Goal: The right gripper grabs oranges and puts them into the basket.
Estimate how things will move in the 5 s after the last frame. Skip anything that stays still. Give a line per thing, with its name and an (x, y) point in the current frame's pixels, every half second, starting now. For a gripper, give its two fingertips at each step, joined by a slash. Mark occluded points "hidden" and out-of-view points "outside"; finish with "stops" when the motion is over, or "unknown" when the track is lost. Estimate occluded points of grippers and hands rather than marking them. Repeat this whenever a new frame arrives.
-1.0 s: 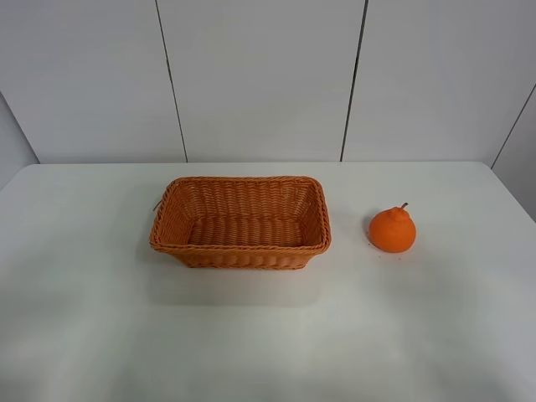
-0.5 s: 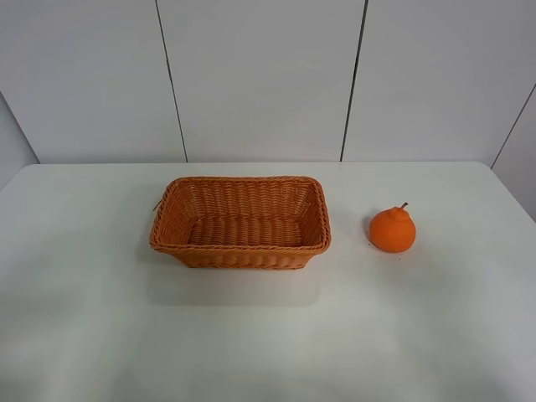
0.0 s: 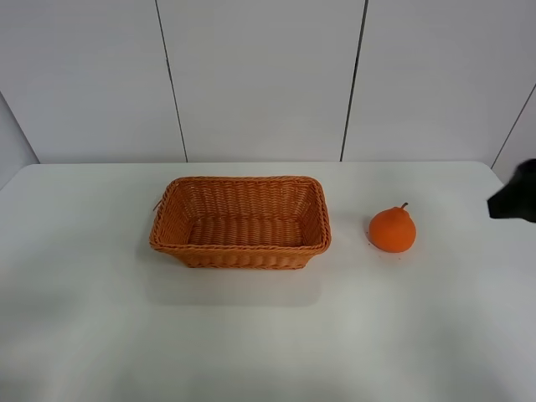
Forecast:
orange with stem: (392, 229) (392, 229) (392, 229) (392, 229) (392, 229) (396, 217) (402, 140) (343, 152) (267, 197) (242, 213) (233, 220)
black robot gripper: (492, 216)/(534, 221) (414, 181)/(472, 180) (379, 206)/(429, 202) (372, 229)/(419, 224) (372, 233)/(415, 226) (387, 217)/(415, 204) (393, 140)/(421, 126) (335, 151)/(360, 136) (259, 195)/(281, 180) (238, 187)/(270, 170) (241, 161)/(288, 144)

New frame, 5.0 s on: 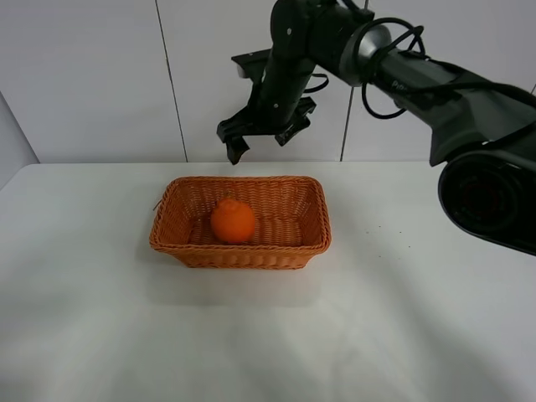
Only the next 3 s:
black robot gripper: (234, 163)/(281, 145) (331, 136)/(378, 129) (379, 130)/(428, 128) (420, 178)/(481, 174) (479, 285)/(534, 281) outside outside

